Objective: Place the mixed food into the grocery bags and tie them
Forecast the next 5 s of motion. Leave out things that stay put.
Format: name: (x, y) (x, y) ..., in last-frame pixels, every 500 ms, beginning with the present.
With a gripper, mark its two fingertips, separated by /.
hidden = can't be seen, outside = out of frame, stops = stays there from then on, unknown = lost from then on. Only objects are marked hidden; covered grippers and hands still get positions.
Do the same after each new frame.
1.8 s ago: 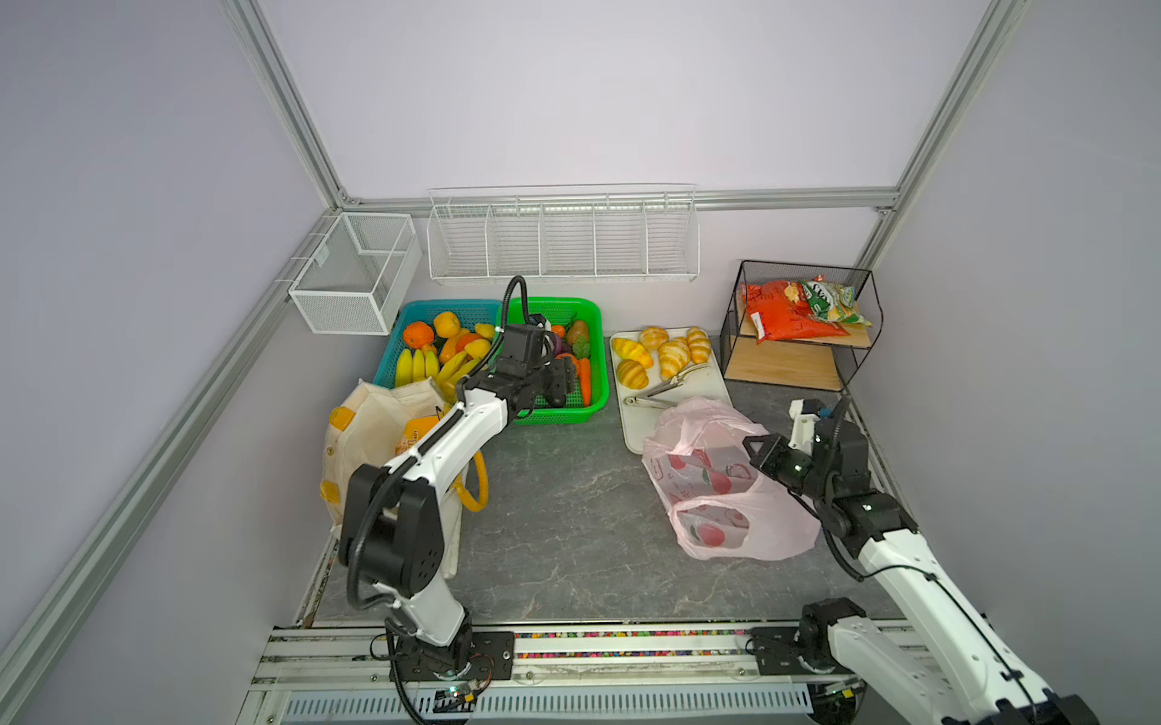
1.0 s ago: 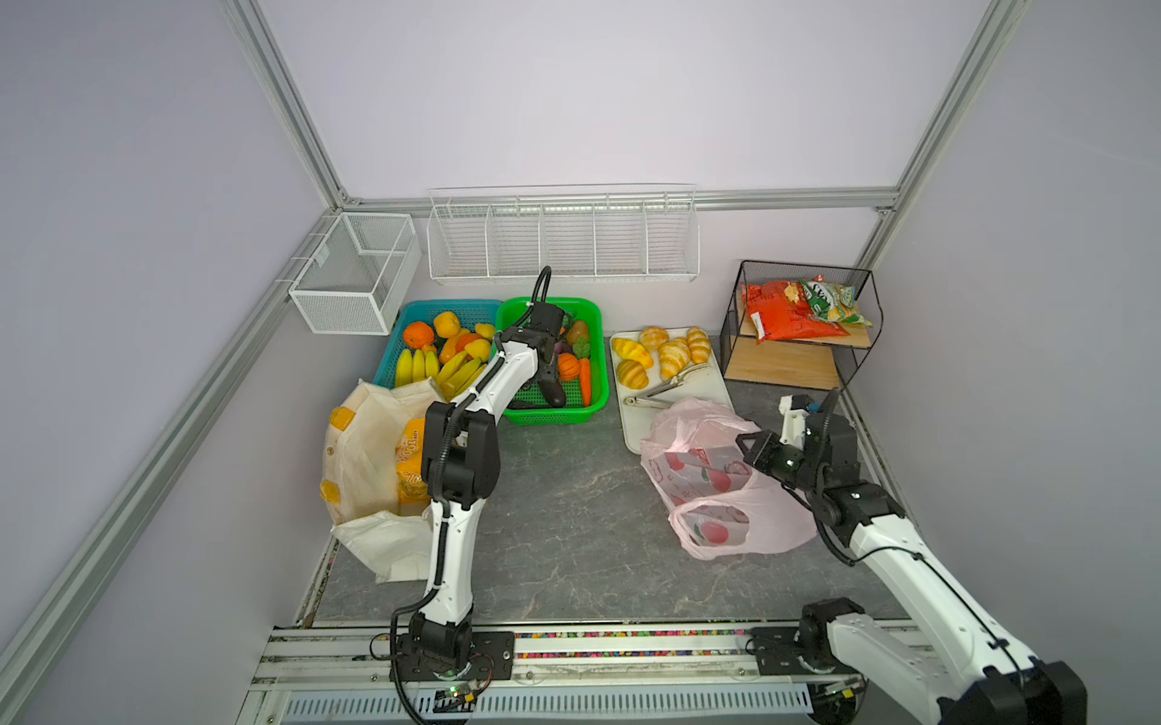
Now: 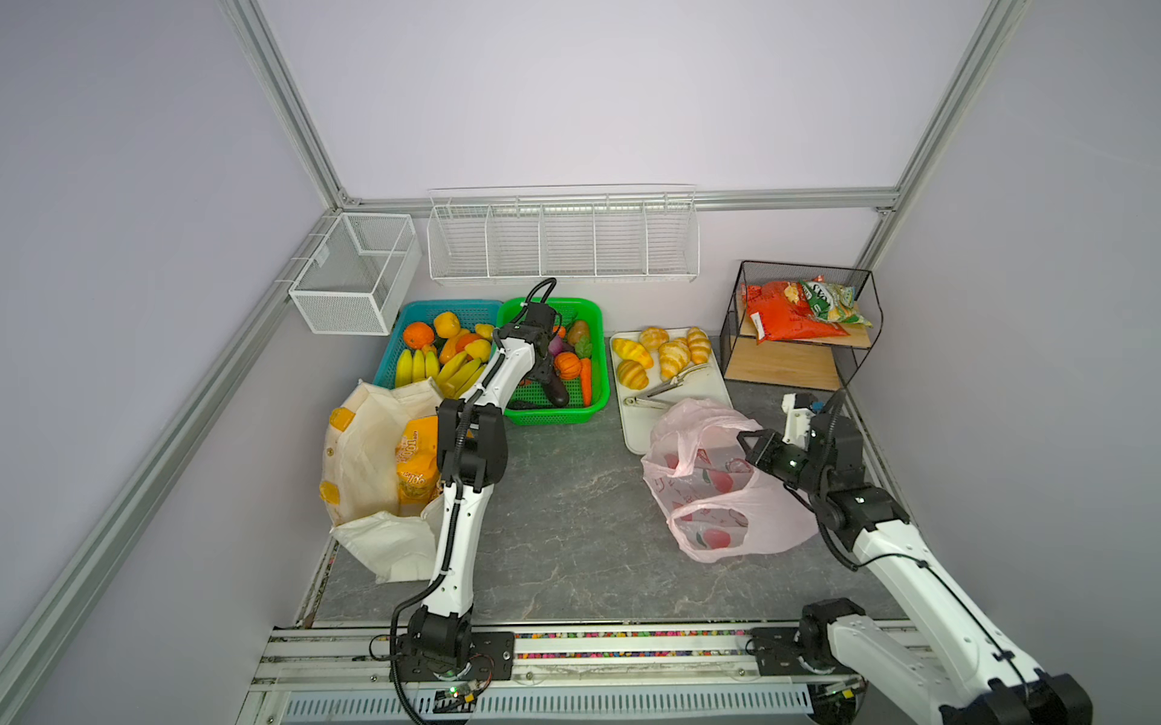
red tomato: hidden hidden hidden (572, 407) (665, 495) (697, 480) (696, 502) (690, 497) (694, 497) (715, 503) (736, 507)
robot's left gripper: (510, 368)/(540, 374) (515, 367)/(540, 372) (516, 364)/(543, 368) (542, 421)/(571, 424) (646, 496)/(670, 508) (666, 476)/(694, 483) (661, 473)/(695, 483) (631, 506)/(660, 518) (645, 501)/(664, 502) (689, 478)/(690, 478) (622, 457)/(643, 458)

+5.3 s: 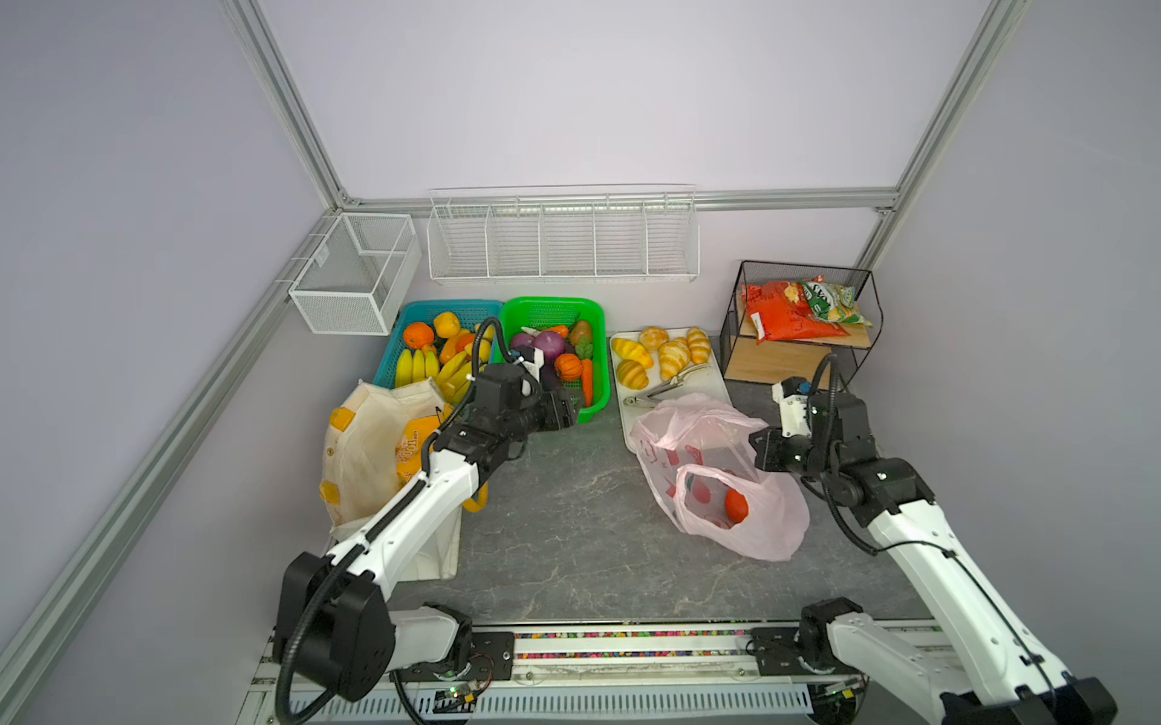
small orange pumpkin: (568, 366) hidden hidden hidden hidden (611, 473) (651, 462) (681, 474) (692, 490) stops
robot's left gripper: (551, 398)/(581, 395) (551, 368)/(582, 368) (558, 367)/(588, 368) (562, 367)/(585, 368) (558, 372)/(579, 372) (572, 428)/(594, 430) (647, 474)/(664, 489) (664, 472)/(688, 487) (655, 469)/(684, 487) (623, 467)/(647, 489) (534, 386)/(570, 384)

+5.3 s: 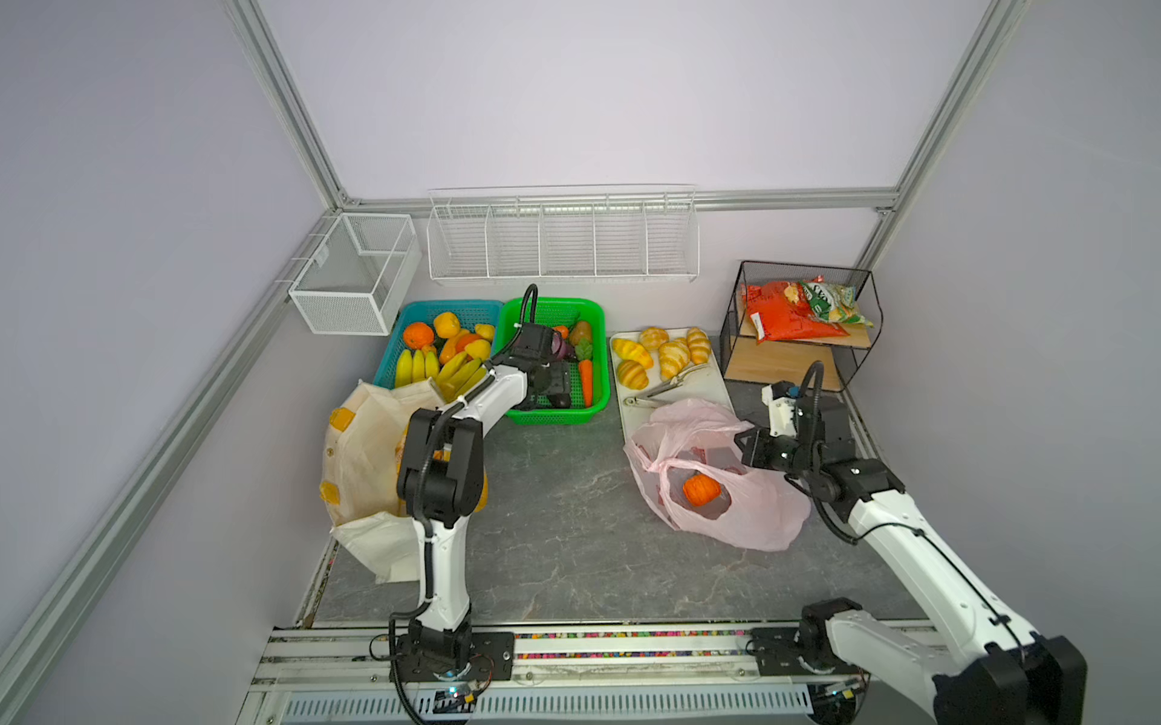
small orange pumpkin: (700, 489) (700, 489) (700, 489) (700, 489) (700, 489) (700, 489) (702, 486) (704, 477) (704, 469) (710, 466) (718, 470)
long dark purple eggplant: (553, 382) (557, 383) (560, 384) (555, 390) (565, 452) (604, 515) (652, 487) (673, 459) (668, 446) (682, 443) (690, 454)
purple onion: (551, 348) (565, 351) (577, 354) (571, 359) (562, 365) stops
robot's left gripper: (533, 383)/(567, 380) (548, 385)/(576, 383) (559, 384)/(576, 382) (546, 363)/(564, 360) (566, 444)/(585, 445) (603, 530)/(620, 540) (665, 467)/(684, 476) (676, 452)/(695, 453) (667, 440)/(683, 437) (674, 420)/(689, 414) (701, 454)/(717, 455)

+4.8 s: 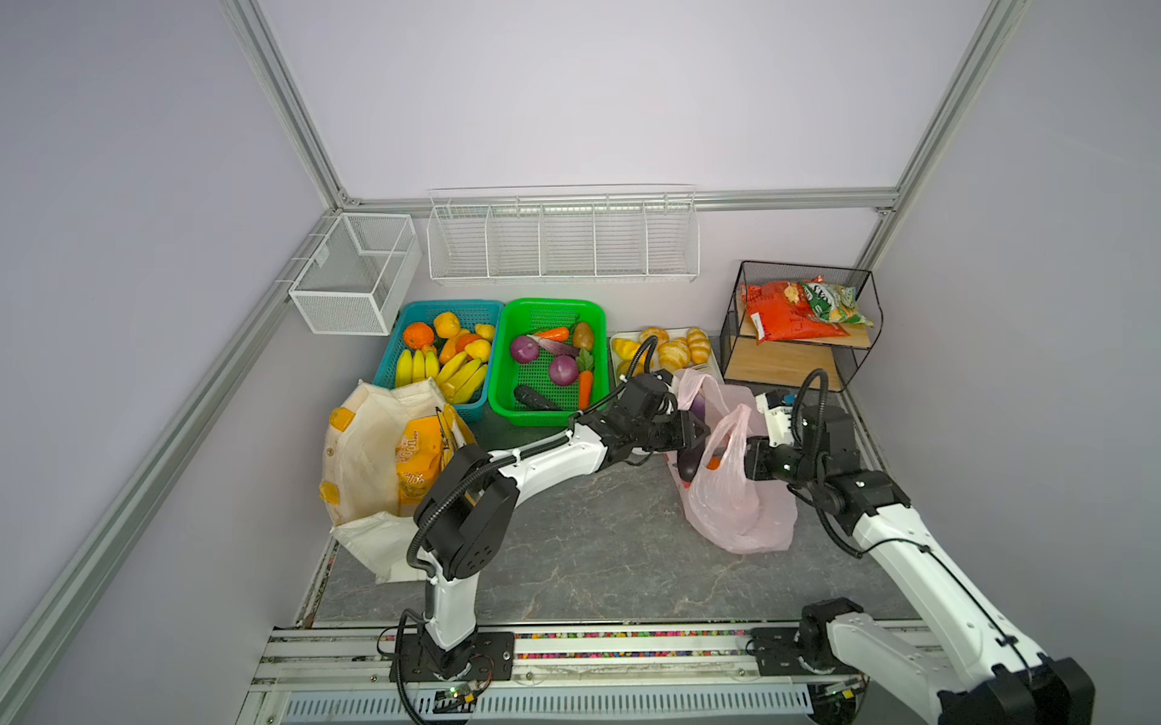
long dark purple eggplant: (691, 440) (688, 481) (683, 500) (677, 509) (664, 532) (651, 555) (637, 538) (620, 513) hidden hidden hidden
robot's left gripper: (693, 436)/(710, 434) (698, 493)/(712, 501) (681, 452)/(698, 459) (693, 446)/(717, 459) (663, 465)/(690, 480) (633, 549)/(661, 578) (626, 554)/(643, 569) (600, 506)/(618, 521) (653, 443)/(666, 462) (669, 442)/(670, 463) (705, 445)/(700, 467)

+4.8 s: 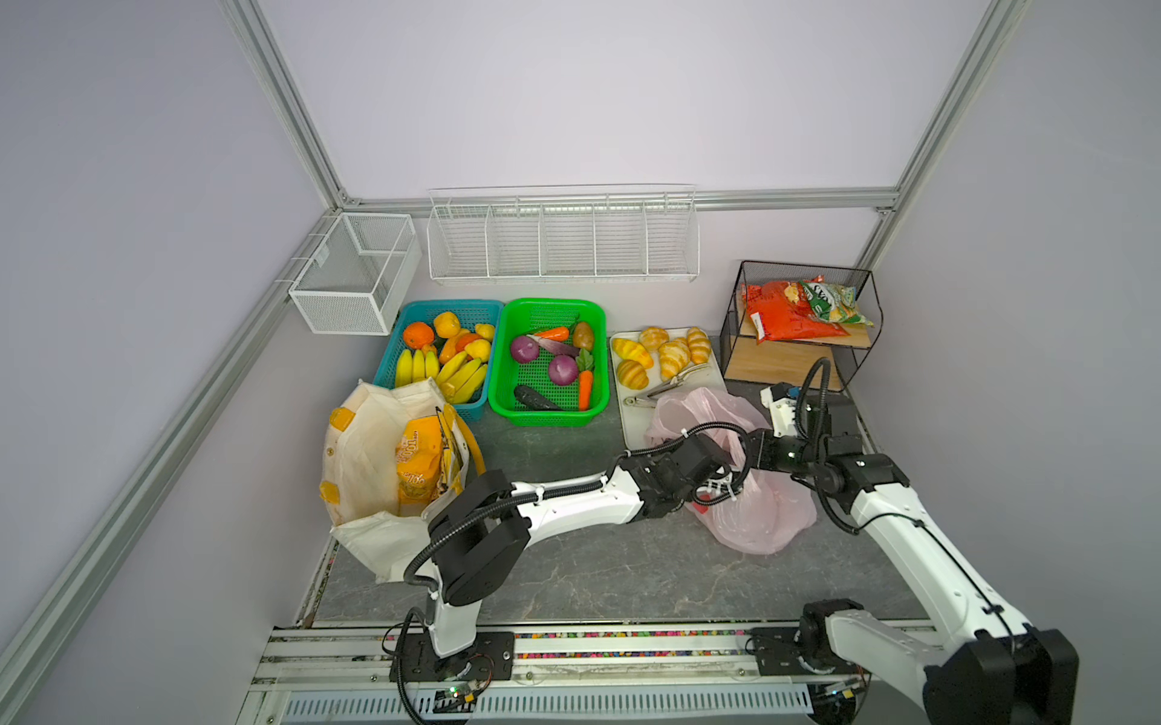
pink plastic bag: (735, 473) (735, 472) (734, 473) (729, 473) (728, 470) (724, 457) (717, 455) (709, 461) (700, 468) stops
long dark purple eggplant: hidden hidden (721, 455) (717, 455) (717, 455) hidden hidden hidden (682, 466) stops
robot's left gripper: (691, 444)/(687, 465) (708, 441)/(704, 469) (676, 445)/(682, 476) (617, 466)/(644, 489) (647, 468)/(663, 467) (687, 452)/(688, 452) (657, 450)/(672, 455) (542, 378)/(576, 375) (549, 374)/(583, 370) stops
robot's right gripper: (734, 443)/(735, 443) (736, 440)/(738, 440) (742, 438)/(742, 439) (742, 435)/(743, 436) (742, 433)/(743, 433) (757, 421)/(759, 421) (745, 413)/(746, 413) stops

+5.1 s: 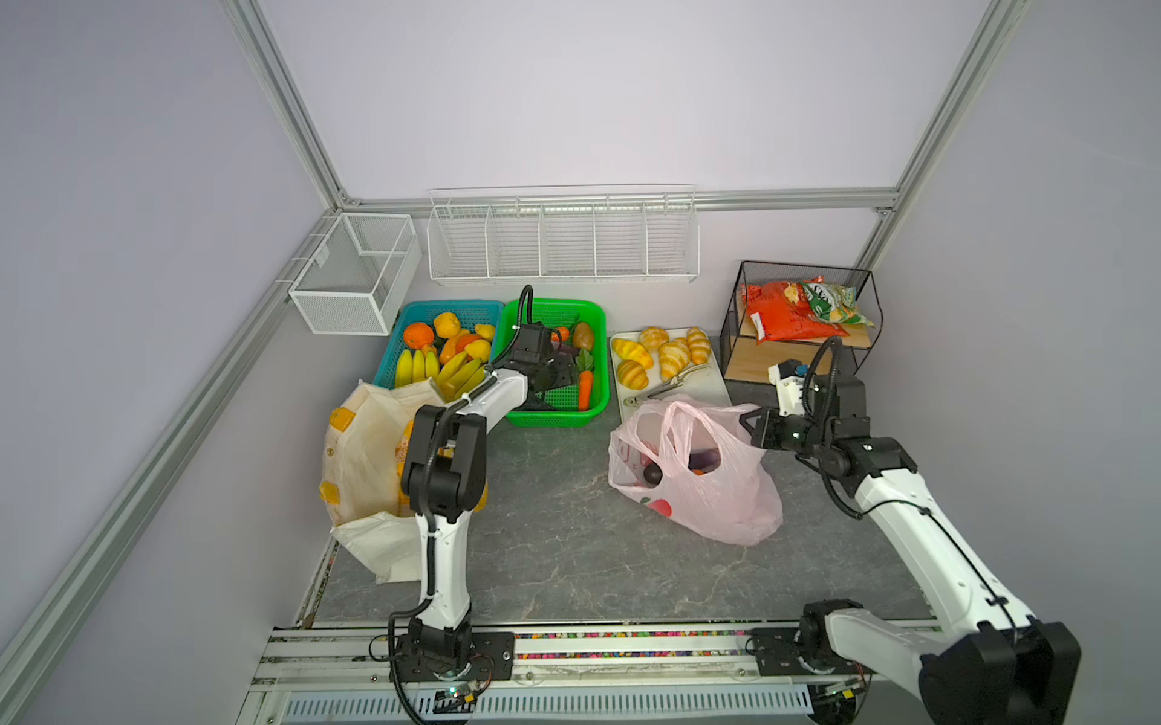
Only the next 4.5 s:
pink plastic bag: (698, 469) (698, 469) (702, 469) (709, 471) (705, 471) (702, 471) (696, 467) (652, 456) (632, 450) (631, 447)
small orange pumpkin: (702, 475) (702, 475) (702, 475) (702, 475) (703, 476) (704, 477) (701, 478) (665, 489) (654, 488) (657, 483)
purple onion: hidden (599, 455) (639, 450) hidden hidden hidden hidden hidden hidden hidden
robot's left gripper: (550, 377)/(577, 370) (580, 454)/(609, 456) (624, 458)/(653, 469) (654, 457)/(684, 472) (639, 458)/(673, 478) (584, 467)/(616, 472) (631, 467)/(632, 467) (631, 477)/(632, 478) (638, 470)/(639, 471) (629, 459)/(630, 459)
robot's right gripper: (740, 419)/(742, 419) (740, 420)/(741, 420) (738, 422)/(740, 422) (738, 421)/(739, 422) (739, 421)/(740, 421) (739, 421)/(740, 421) (733, 418)/(734, 418) (649, 385)/(650, 384) (635, 382)/(655, 376) (685, 397)/(721, 374)

